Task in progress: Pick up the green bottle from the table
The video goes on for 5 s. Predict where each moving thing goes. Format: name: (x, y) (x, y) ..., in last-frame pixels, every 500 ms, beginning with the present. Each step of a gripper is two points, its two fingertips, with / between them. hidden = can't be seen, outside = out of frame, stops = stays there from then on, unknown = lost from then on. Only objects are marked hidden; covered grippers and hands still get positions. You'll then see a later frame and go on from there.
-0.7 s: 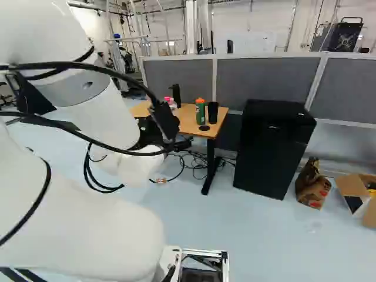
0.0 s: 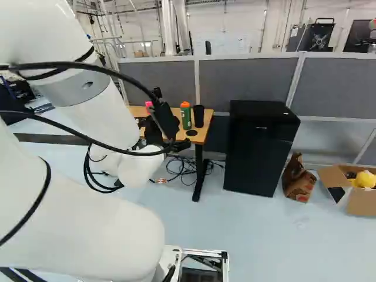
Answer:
green bottle with orange cap: (186, 116) (183, 120) (179, 125) (177, 129) (179, 131) (181, 134) stops

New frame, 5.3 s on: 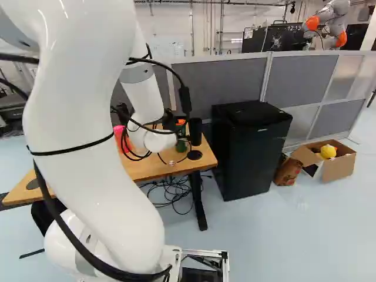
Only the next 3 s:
green bottle with orange cap: (180, 135) (177, 136) (175, 137) (175, 139) (173, 140) stops
black robot gripper: (187, 136)/(173, 132) (185, 137)/(170, 133) (183, 139)/(167, 135) (184, 141)/(167, 136) (183, 141)/(166, 136) stops

